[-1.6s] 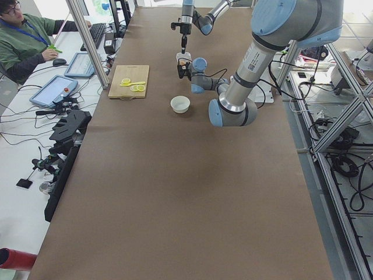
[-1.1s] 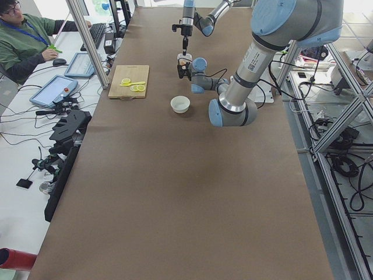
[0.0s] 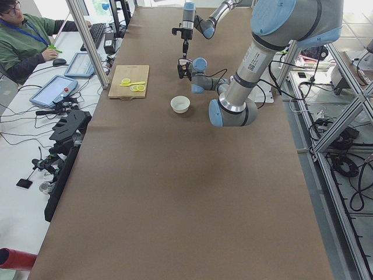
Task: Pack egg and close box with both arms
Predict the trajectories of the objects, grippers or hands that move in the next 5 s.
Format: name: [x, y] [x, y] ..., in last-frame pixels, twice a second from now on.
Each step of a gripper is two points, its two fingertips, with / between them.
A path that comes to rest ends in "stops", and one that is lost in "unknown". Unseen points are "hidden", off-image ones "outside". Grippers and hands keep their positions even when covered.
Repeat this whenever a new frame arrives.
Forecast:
robot's left gripper: [187, 74]/[187, 74] [187, 73]/[187, 73] [187, 79]/[187, 77] [182, 84]/[182, 71] [182, 77]/[184, 65] [161, 96]/[168, 86] [139, 140]/[149, 127] [135, 184]/[147, 167] [159, 204]/[167, 184] [164, 204]/[170, 183] [163, 204]/[170, 183]
robot's right gripper: [185, 62]/[185, 62] [185, 63]/[186, 63] [185, 58]/[186, 59] [179, 48]/[182, 48] [173, 32]/[176, 30] [176, 16]/[176, 13] [182, 9]/[181, 6] [185, 7]/[184, 3] [186, 6]/[186, 2] [190, 7]/[190, 3] [197, 10]/[196, 5]

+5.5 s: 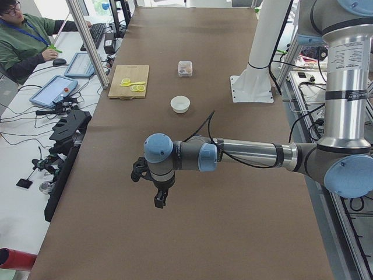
robot's right gripper: [188, 5]/outside [180, 6]/[181, 1] [182, 8]/[183, 3] stops

